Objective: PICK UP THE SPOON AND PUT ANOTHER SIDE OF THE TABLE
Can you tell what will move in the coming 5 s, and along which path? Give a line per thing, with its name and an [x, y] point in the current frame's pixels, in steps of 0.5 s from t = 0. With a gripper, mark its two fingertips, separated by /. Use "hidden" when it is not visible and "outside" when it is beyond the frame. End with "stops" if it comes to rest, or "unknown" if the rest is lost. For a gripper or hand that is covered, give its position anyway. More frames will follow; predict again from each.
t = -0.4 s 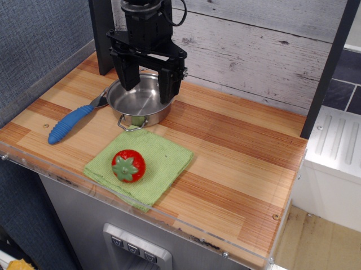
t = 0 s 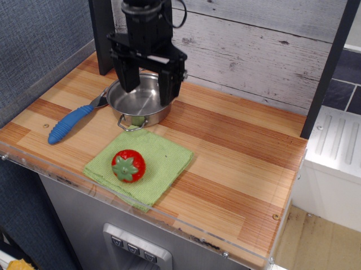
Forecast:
blue-handled fork: [81, 114] [81, 114] [81, 114] [81, 114] [78, 103] [100, 83] [145, 93] [195, 141] [244, 190] [240, 187] [239, 187]
black robot gripper: [129, 91]/[166, 105] [91, 103]/[126, 116] [53, 114]/[87, 127] [46, 123]/[74, 134] [52, 116]/[73, 125] [75, 96]/[96, 104] [121, 106]/[143, 115] [171, 156]/[195, 167] [222, 205]/[246, 219] [189, 157]/[234, 175] [158, 121]/[206, 136]

